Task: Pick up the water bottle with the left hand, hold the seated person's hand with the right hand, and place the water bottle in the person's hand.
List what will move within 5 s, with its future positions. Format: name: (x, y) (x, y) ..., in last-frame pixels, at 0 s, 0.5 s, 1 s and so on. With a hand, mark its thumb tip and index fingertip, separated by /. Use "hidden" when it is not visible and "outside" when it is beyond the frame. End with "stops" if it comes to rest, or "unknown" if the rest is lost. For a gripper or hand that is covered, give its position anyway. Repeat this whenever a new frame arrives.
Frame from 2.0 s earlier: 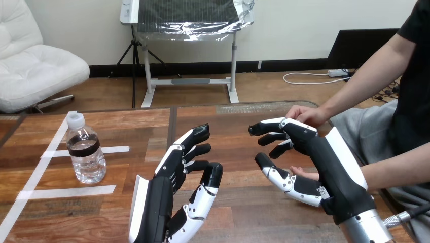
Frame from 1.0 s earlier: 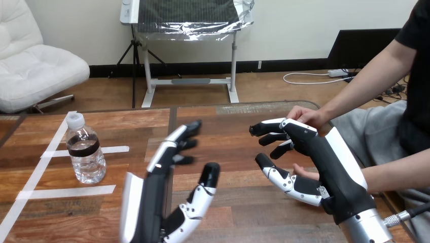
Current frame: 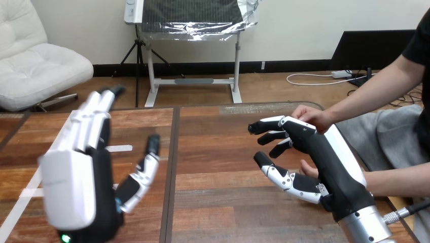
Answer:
left robot hand: (155, 136)/(123, 88) (136, 124)/(89, 70) (115, 114)/(54, 64) (117, 116)/(39, 72) (120, 122)/(45, 83) (122, 124)/(57, 89) (121, 123)/(63, 94) (121, 121)/(64, 95) (119, 121)/(63, 99) (118, 126)/(63, 104) (116, 130)/(63, 110)
human hand on the left: (302, 160)/(290, 176) (304, 159)/(292, 176) (303, 160)/(293, 177) (301, 164)/(296, 176) (304, 163)/(294, 177) (301, 164)/(292, 177) (302, 164)/(292, 177) (303, 160)/(290, 174) (297, 158)/(287, 171) (296, 156)/(285, 168) (294, 155)/(283, 164)

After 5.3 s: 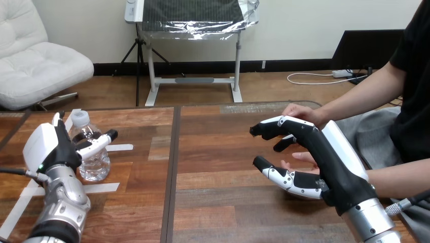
clear water bottle: (89, 149) (89, 149) (90, 149) (94, 150) (99, 151) (103, 152) (105, 152) (106, 152) (107, 152) (112, 154) (126, 154)
left robot hand: (115, 133)/(62, 113) (116, 139)/(66, 122) (117, 144)/(70, 129) (120, 148)/(75, 129) (122, 152)/(80, 128) (125, 153)/(85, 128) (128, 152)/(87, 127) (129, 152)/(89, 128) (130, 152)/(88, 130) (134, 154)/(93, 130) (148, 154)/(107, 130)
right robot hand: (256, 160)/(251, 131) (260, 160)/(256, 132) (264, 161)/(260, 132) (267, 162)/(263, 134) (269, 164)/(265, 135) (271, 164)/(269, 135) (273, 165)/(270, 136) stops
human hand on the right: (293, 117)/(283, 115) (289, 107)/(284, 115) (289, 98)/(286, 113) (301, 94)/(294, 107) (313, 90)/(301, 100) (352, 93)/(339, 102) outside outside outside outside outside

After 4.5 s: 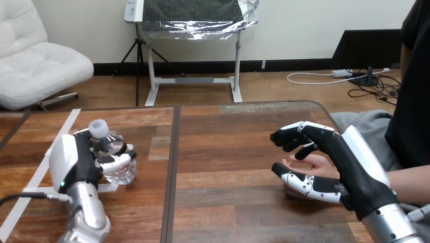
clear water bottle: (112, 154) (126, 154) (137, 151) (147, 150) (158, 152) (169, 150) (177, 142) (183, 128) (187, 119) stops
left robot hand: (134, 154)/(93, 130) (148, 154)/(107, 130) (159, 153)/(119, 125) (169, 153)/(129, 123) (181, 155)/(141, 123) (194, 155)/(160, 122) (203, 148)/(180, 118) (212, 135)/(192, 105) (217, 127)/(198, 96) stops
right robot hand: (274, 166)/(271, 138) (274, 166)/(271, 138) (274, 167)/(271, 136) (274, 169)/(272, 135) (274, 177)/(275, 133) (289, 189)/(288, 134) (316, 199)/(312, 137) (342, 197)/(335, 135) (366, 190)/(356, 128) (379, 196)/(362, 134) (381, 210)/(358, 152)

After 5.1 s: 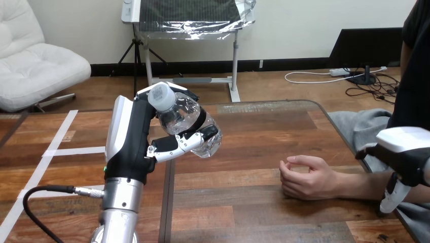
clear water bottle: (187, 121) (185, 122) (185, 122) (185, 122) (185, 122) (185, 122) (185, 123) (184, 123) (180, 123) (178, 125) (176, 126)
left robot hand: (216, 130)/(198, 99) (215, 131)/(198, 100) (215, 131)/(198, 100) (215, 131)/(198, 100) (215, 131)/(197, 100) (214, 131)/(197, 100) (214, 132)/(197, 101) (213, 132)/(196, 102) (209, 132)/(192, 101) (206, 134)/(189, 103) (205, 135)/(187, 104)
right robot hand: (381, 213)/(357, 156) (378, 215)/(352, 163) (377, 218)/(353, 168) (376, 220)/(355, 169) (375, 220)/(356, 171) (373, 216)/(354, 171) (368, 212)/(352, 172) (362, 207)/(350, 172) (358, 204)/(350, 171) (357, 202)/(347, 169) (356, 200)/(345, 167)

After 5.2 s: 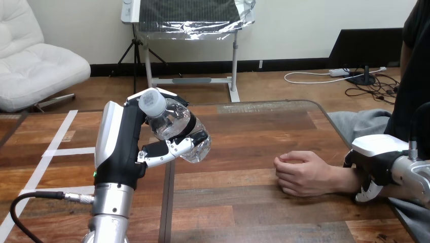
clear water bottle: (176, 126) (176, 124) (176, 124) (176, 125) (176, 126) (176, 126) (175, 126) (176, 127) (181, 125) (187, 122) (196, 119)
left robot hand: (205, 135)/(187, 104) (205, 132)/(187, 102) (205, 132)/(187, 102) (205, 133)/(187, 103) (205, 134)/(187, 103) (205, 135)/(187, 104) (204, 134)/(186, 103) (205, 135)/(188, 104) (210, 133)/(193, 102) (216, 131)/(199, 100) (225, 129)/(207, 97)
right robot hand: (355, 199)/(345, 167) (355, 199)/(345, 167) (354, 199)/(345, 167) (352, 198)/(344, 166) (350, 197)/(344, 164) (349, 196)/(343, 162) (348, 195)/(343, 161) (347, 194)/(344, 159) (346, 190)/(345, 152) (345, 185)/(346, 144) (344, 179)/(345, 135)
human hand on the left: (279, 157)/(275, 160) (279, 158)/(275, 161) (279, 158)/(275, 161) (278, 157)/(274, 161) (277, 157)/(274, 160) (277, 156)/(273, 160) (277, 156)/(274, 159) (279, 153)/(275, 156) (278, 147)/(274, 150) (278, 139)/(273, 143) (277, 132)/(272, 138)

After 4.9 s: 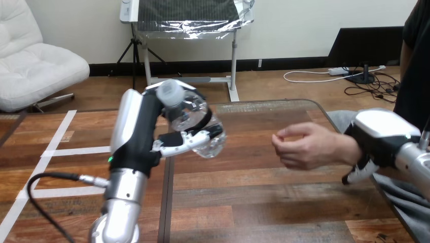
clear water bottle: (192, 119) (213, 116) (235, 113) (249, 110) (259, 107) (260, 108) (260, 108) (262, 110) (268, 114) (273, 119) (278, 124)
left robot hand: (220, 130)/(204, 98) (241, 127)/(223, 91) (262, 125)/(242, 85) (277, 123)/(255, 81) (287, 121)/(265, 81) (287, 121)/(265, 81) (288, 120)/(265, 81) (290, 123)/(270, 83) (293, 130)/(282, 89) (299, 130)/(286, 85) (306, 127)/(285, 75)
right robot hand: (345, 181)/(346, 138) (341, 172)/(343, 125) (338, 163)/(340, 112) (332, 158)/(333, 106) (324, 157)/(324, 104) (324, 158)/(324, 105) (324, 159)/(324, 105) (326, 159)/(321, 106) (329, 159)/(315, 108) (330, 159)/(311, 106) (331, 160)/(308, 101)
human hand on the left: (277, 134)/(273, 137) (273, 124)/(269, 143) (268, 113)/(266, 148) (267, 108)/(258, 152) (269, 105)/(249, 154) (265, 106)/(249, 147) (262, 107)/(250, 140) (263, 109)/(252, 140) (268, 112)/(257, 144) (273, 116)/(262, 147) (277, 120)/(266, 148)

